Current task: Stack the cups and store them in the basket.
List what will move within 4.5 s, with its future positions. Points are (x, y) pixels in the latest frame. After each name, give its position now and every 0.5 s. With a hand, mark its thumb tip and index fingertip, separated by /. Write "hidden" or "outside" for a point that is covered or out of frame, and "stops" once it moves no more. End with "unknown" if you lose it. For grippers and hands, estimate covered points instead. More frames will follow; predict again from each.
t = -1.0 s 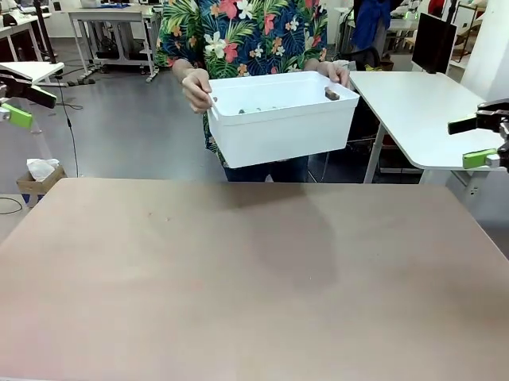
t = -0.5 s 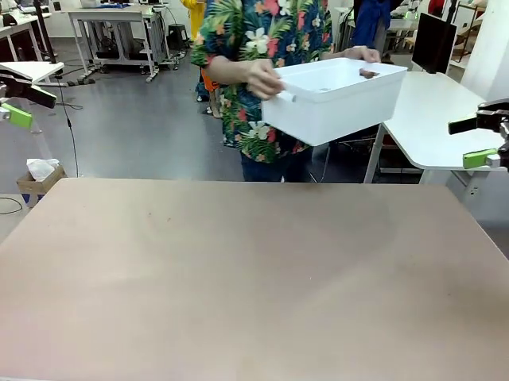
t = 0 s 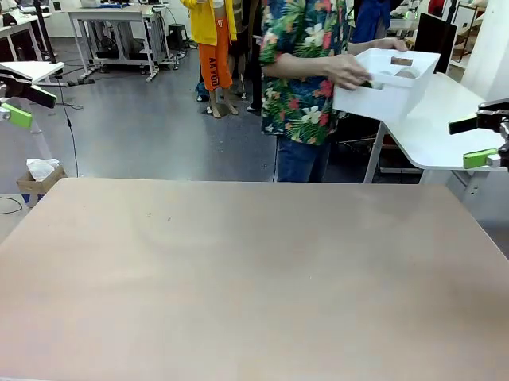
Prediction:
white plastic basket: (386, 84) (409, 77) (431, 75) (439, 86) (444, 94) stops
hand on the left: (365, 70)/(371, 79) (407, 63)/(415, 72) (444, 62)/(453, 71) (452, 75)/(460, 84) (458, 85)/(465, 94) (453, 91)/(458, 99) (386, 126)/(385, 133) (340, 148)/(337, 154) (336, 148)/(332, 155) (336, 148)/(332, 156)
hand on the right: (400, 48)/(407, 50) (404, 44)/(411, 45) (410, 46)/(416, 46) (416, 57)/(422, 57) (421, 66)/(427, 66) (415, 69)/(424, 69) outside outside outside outside

